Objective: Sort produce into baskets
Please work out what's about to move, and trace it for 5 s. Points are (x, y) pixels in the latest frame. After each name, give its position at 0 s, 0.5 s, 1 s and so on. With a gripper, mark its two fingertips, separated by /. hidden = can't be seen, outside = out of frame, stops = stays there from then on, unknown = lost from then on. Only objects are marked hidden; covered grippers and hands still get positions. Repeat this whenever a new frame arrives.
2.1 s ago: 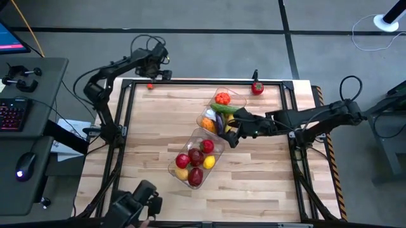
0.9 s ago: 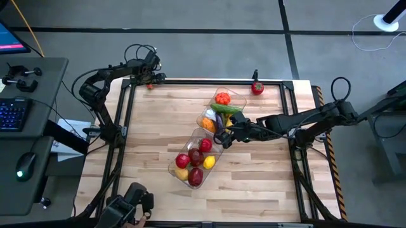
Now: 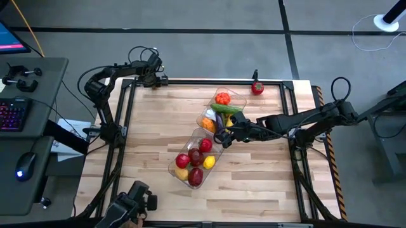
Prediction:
small red strawberry: hidden hidden hidden hidden (212, 106) (212, 106) (212, 105) (211, 106) hidden hidden (197, 144)
robot's left gripper: (152, 87)/(156, 87) (163, 78)/(167, 78) (197, 106)/(199, 109) (212, 130)/(213, 135) (216, 109)/(218, 113) (216, 105)/(218, 109) (216, 104)/(218, 108) (216, 102)/(218, 107) (211, 128)/(212, 137) (208, 114)/(211, 125) (190, 92)/(194, 102)
robot's right gripper: (216, 135)/(227, 129) (223, 132)/(232, 121) (237, 126)/(248, 116) (236, 132)/(246, 121) (236, 133)/(245, 123) (234, 134)/(242, 123) (232, 134)/(240, 122) (232, 134)/(240, 122) (233, 134)/(240, 122) (233, 120)/(244, 113) (256, 82)/(271, 87)

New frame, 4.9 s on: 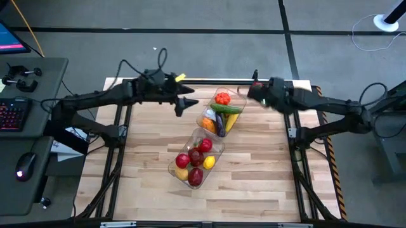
red tomato with green stem: (257, 88) (257, 88) (258, 89) (259, 89) (258, 88) (245, 84) (220, 112) (208, 135) (207, 140) (206, 147) (211, 155)
robot's left gripper: (195, 92)/(199, 102) (172, 93)/(177, 103) (169, 95)/(174, 105) (167, 89)/(173, 97) (166, 88)/(173, 96) (164, 91)/(171, 99) (169, 102)/(173, 112) (166, 110)/(168, 119) (166, 104)/(166, 112) stops
robot's right gripper: (251, 90)/(265, 93) (256, 81)/(271, 86) (253, 84)/(266, 89) (252, 87)/(265, 91) (251, 89)/(264, 91) (249, 80)/(259, 80) (209, 114)/(216, 109) (200, 145)/(207, 140) (200, 141)/(207, 135) (199, 150)/(206, 140) (211, 151)/(213, 138)

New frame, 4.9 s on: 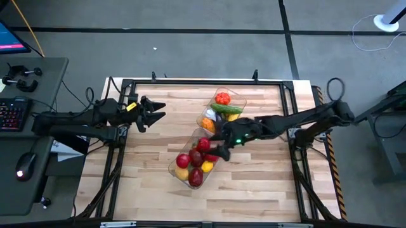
robot's left gripper: (166, 105)/(166, 113) (168, 115)/(167, 119) (163, 117)/(163, 117) (163, 118)/(163, 118) (163, 118)/(163, 118) (163, 118)/(163, 118) (163, 118)/(163, 118) (164, 126)/(164, 126) stops
robot's right gripper: (205, 151)/(208, 140) (237, 138)/(240, 124) (251, 141)/(251, 127) (250, 140)/(244, 129) (255, 128)/(248, 118) (251, 134)/(246, 124) (247, 140)/(248, 135) (250, 139)/(250, 133) (263, 136)/(255, 128) (262, 138)/(255, 130) (256, 132)/(257, 115)

